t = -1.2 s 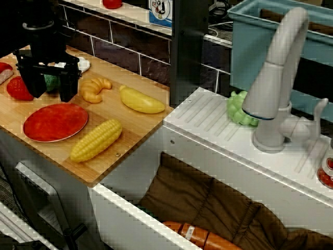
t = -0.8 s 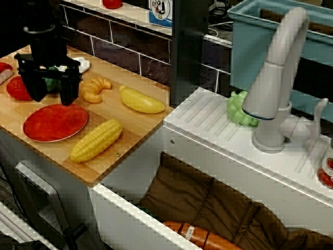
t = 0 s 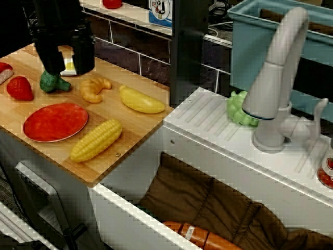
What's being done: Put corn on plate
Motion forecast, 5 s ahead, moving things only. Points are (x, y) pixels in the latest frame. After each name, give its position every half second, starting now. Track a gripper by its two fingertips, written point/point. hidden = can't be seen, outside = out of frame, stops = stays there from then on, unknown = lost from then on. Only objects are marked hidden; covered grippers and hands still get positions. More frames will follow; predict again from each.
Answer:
yellow corn cob: (97, 140) (97, 140) (97, 140) (97, 140) (97, 140) (97, 140) (97, 140) (93, 134) (92, 120) (70, 80) (40, 62)
red plate: (55, 122) (55, 122) (55, 122) (55, 122) (55, 122) (55, 122) (55, 122) (48, 120) (49, 122) stops
black robot gripper: (55, 72)/(84, 72) (27, 128)/(52, 135) (32, 154)/(56, 165) (50, 149)/(75, 158) (52, 152)/(77, 160) (56, 152)/(81, 160) (68, 145)/(94, 151) (69, 145)/(93, 154) (70, 132)/(93, 139) (47, 88)/(71, 93) (16, 69)/(38, 75)

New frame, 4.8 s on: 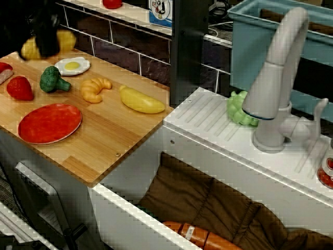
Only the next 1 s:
yellow corn cob: (48, 45) (32, 84) (39, 110)
black robot gripper: (25, 51)/(49, 56) (8, 91)/(28, 98) (11, 107)/(33, 114)

